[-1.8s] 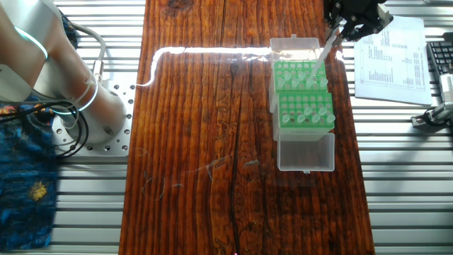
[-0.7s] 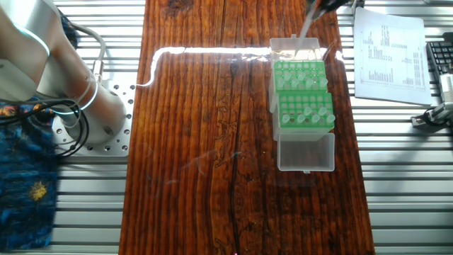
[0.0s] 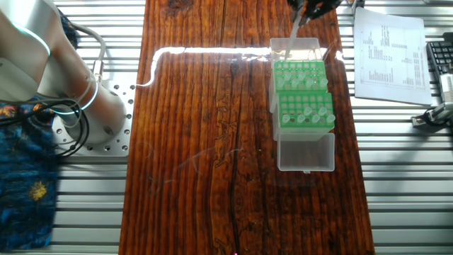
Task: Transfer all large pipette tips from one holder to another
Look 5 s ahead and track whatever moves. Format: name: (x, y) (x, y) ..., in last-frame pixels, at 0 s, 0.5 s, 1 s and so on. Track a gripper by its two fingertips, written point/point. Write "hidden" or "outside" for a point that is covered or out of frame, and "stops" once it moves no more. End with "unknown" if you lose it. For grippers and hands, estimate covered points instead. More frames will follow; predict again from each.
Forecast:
large clear pipette tip: (293, 36) (292, 40) (290, 44) (288, 45) (286, 45) (284, 46) (282, 48) (279, 66) (278, 70) stops
gripper: (293, 22)/(296, 25) (294, 26)/(298, 28) (290, 29)/(293, 31) (288, 31)/(292, 33) (286, 31)/(290, 33) (283, 33)/(287, 35) (281, 35)/(285, 37) (281, 37)/(288, 40) (285, 40)/(294, 43) (308, 55)/(313, 56) (323, 80)/(323, 80)

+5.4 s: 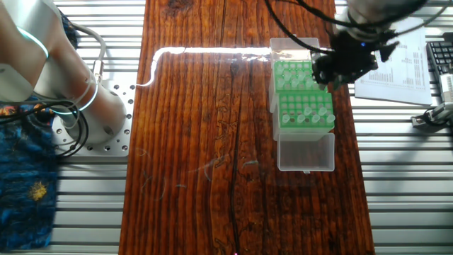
gripper: (323, 88)/(331, 88) (318, 100)/(327, 99) (312, 105)/(320, 104) (306, 106)/(314, 105) (304, 107)/(313, 106) (305, 107)/(313, 107) (301, 108)/(310, 108) stops

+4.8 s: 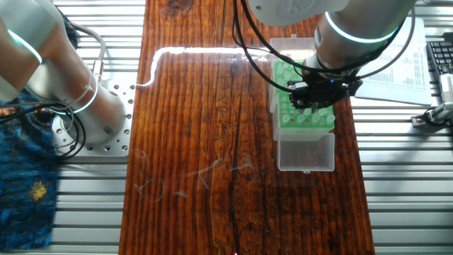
large clear pipette tip: (306, 113) (306, 113) (306, 113) (305, 114) (307, 114) (309, 112) (308, 108) (308, 105) (310, 101) (313, 94) (316, 87)
gripper: (302, 110)/(310, 110) (301, 112)/(310, 112) (301, 112)/(310, 112) (302, 111)/(310, 111) (306, 110)/(310, 110) (310, 106)/(314, 106) (311, 98)/(315, 98) (310, 92)/(315, 92) (314, 89)/(318, 89) (315, 81)/(320, 81) (321, 72)/(326, 72)

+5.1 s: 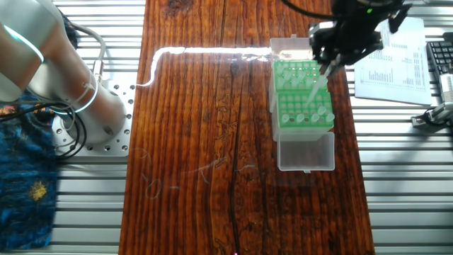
large clear pipette tip: (317, 86) (325, 74) (332, 60) (341, 38) (339, 36) (328, 37) (316, 38) (307, 40) (304, 42) (301, 45) (299, 47)
gripper: (322, 70)/(327, 71) (328, 58)/(333, 59) (336, 48)/(341, 49) (347, 21)/(352, 22) (345, 18)/(350, 19) (323, 20)/(327, 21) (312, 26)/(317, 27) (306, 30)/(310, 31) (302, 32)/(306, 33) (299, 34)/(304, 35) (297, 36)/(302, 37)

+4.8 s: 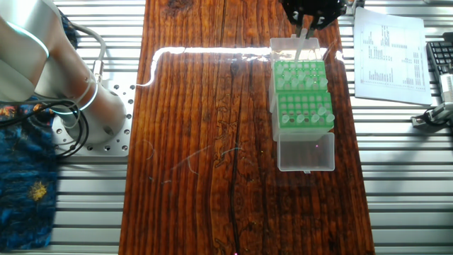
large clear pipette tip: (299, 46) (298, 48) (296, 54) (293, 70) stops
gripper: (299, 35)/(303, 36) (295, 37)/(300, 38) (296, 41)/(301, 41) (295, 43)/(304, 44) (298, 53)/(307, 54) (314, 67)/(323, 68) (324, 82)/(333, 84) (324, 89)/(333, 90) (325, 97)/(333, 96) (323, 105)/(331, 104) (320, 107)/(329, 107)

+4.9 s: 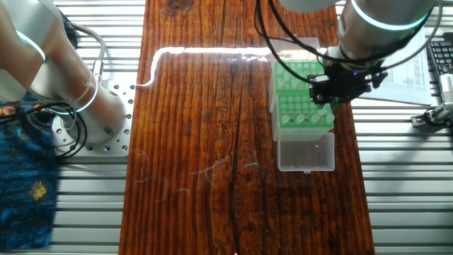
large clear pipette tip: (321, 113) (321, 113) (321, 113) (321, 113) (321, 113) (321, 113) (322, 113) (323, 112) (325, 110) (326, 106) (327, 97)
gripper: (321, 106)/(329, 106) (317, 108)/(326, 108) (317, 109)/(325, 109) (316, 110)/(325, 110) (316, 110)/(324, 111) (318, 110)/(323, 111) (319, 110)/(323, 110) (323, 108)/(327, 108) (325, 104)/(330, 104) (328, 96)/(332, 97) (330, 85)/(334, 85)

